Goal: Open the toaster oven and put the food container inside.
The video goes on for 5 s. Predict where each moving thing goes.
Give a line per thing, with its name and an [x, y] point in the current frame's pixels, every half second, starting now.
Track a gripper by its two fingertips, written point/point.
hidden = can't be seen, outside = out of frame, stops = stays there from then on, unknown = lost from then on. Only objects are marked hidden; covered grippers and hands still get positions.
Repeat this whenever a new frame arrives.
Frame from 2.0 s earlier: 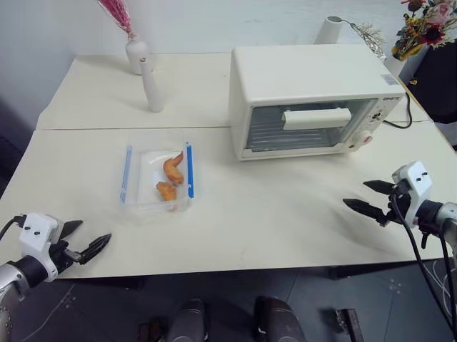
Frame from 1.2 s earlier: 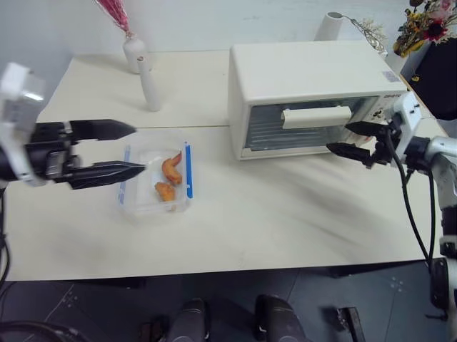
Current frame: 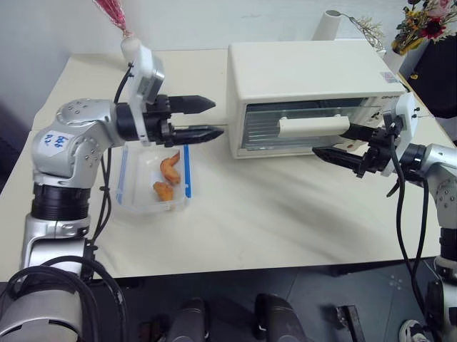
glass oven door with white handle: [305, 129] [303, 135] [306, 144] [308, 161] [305, 185] [299, 187] [302, 189] stops
white toaster oven: [312, 99] [315, 100] [320, 101] [326, 103] [324, 103] [321, 103] [325, 104] stops
left gripper: [216, 104]/[224, 131] [255, 100]/[254, 104] [258, 124]/[259, 128] [266, 150]/[266, 154] [257, 166]/[259, 171] [235, 135]/[240, 147] [171, 155]/[187, 186] [148, 186]/[176, 195] [141, 195]/[171, 188] [140, 192]/[171, 185] [143, 192]/[172, 184]
right gripper: [334, 130]/[312, 149] [330, 140]/[308, 159] [336, 153]/[313, 172] [366, 176]/[347, 198] [366, 149]/[349, 175] [353, 145]/[338, 173] [332, 140]/[322, 172] [313, 141]/[307, 172] [306, 142]/[300, 174] stops

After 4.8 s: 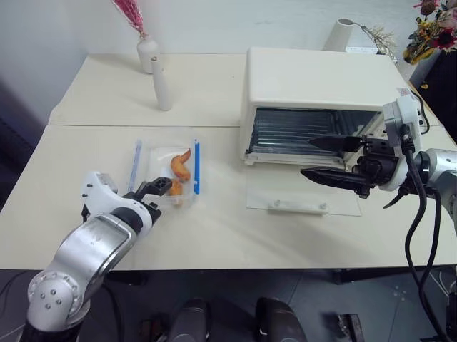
clear food container with blue clips and chicken: [164, 170] [171, 171] [166, 179] [190, 180] [245, 183] [289, 184] [308, 174] [307, 174] [305, 173] [305, 172] [309, 166]
white toaster oven: [326, 104] [326, 104] [326, 104] [326, 104] [326, 104] [332, 105] [340, 105] [335, 104] [331, 103] stops
left gripper: [139, 191]/[171, 183] [148, 193]/[164, 188] [137, 190]/[141, 186] [155, 175]/[159, 171] [207, 166]/[211, 162] [250, 164]/[254, 160] [264, 158]/[269, 155] [254, 141]/[257, 140] [244, 124]/[245, 125] [235, 141]/[235, 143] [255, 162]/[255, 165]
right gripper: [308, 141]/[300, 171] [310, 140]/[302, 171] [312, 140]/[303, 170] [331, 146]/[318, 173] [360, 156]/[342, 181] [378, 161]/[357, 185] [381, 162]/[361, 184] [375, 169]/[362, 183] [368, 175]/[363, 182] [355, 187]/[355, 190] [340, 188]/[340, 191]

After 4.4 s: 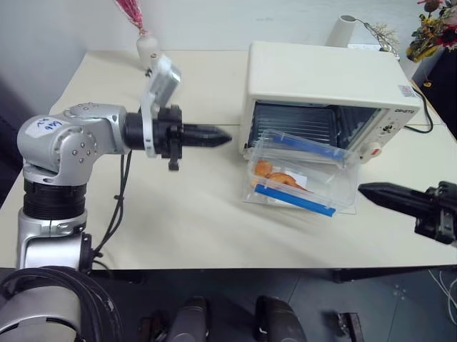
clear food container with blue clips and chicken: [304, 173] [308, 167] [313, 162] [317, 160] [314, 159] [302, 153] [299, 151] [300, 143] [301, 129] stops
left gripper: [231, 137]/[231, 139] [251, 158]/[251, 160] [271, 179]/[271, 182] [274, 180]/[273, 183] [275, 187]/[274, 190] [274, 188]/[274, 190] [270, 188]/[269, 191] [270, 175]/[269, 178] [275, 148]/[274, 151] [265, 136]/[266, 141] [237, 139]/[240, 155]
right gripper: [358, 187]/[358, 190] [343, 188]/[343, 191] [327, 189]/[327, 192] [342, 192]/[342, 195] [355, 196]/[355, 198] [350, 178]/[350, 180] [350, 184]/[350, 187] [325, 176]/[325, 179] [315, 153]/[315, 156] [324, 161]/[324, 164] [339, 194]/[339, 196]

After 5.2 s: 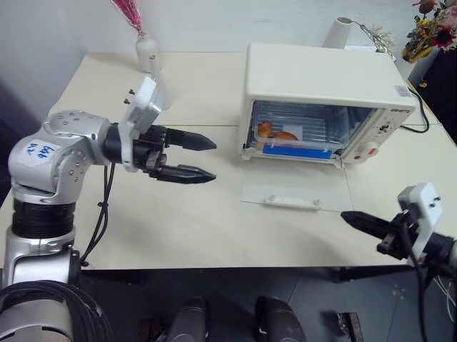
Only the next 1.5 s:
glass oven door with white handle: [298, 187] [296, 186] [306, 132] [308, 129]
left gripper: [216, 147]/[216, 177] [216, 146]/[213, 185] [215, 140]/[214, 178] [202, 134]/[204, 170]
right gripper: [341, 213]/[341, 216] [333, 216]/[333, 219] [351, 135]/[351, 138] [388, 150]/[372, 161]

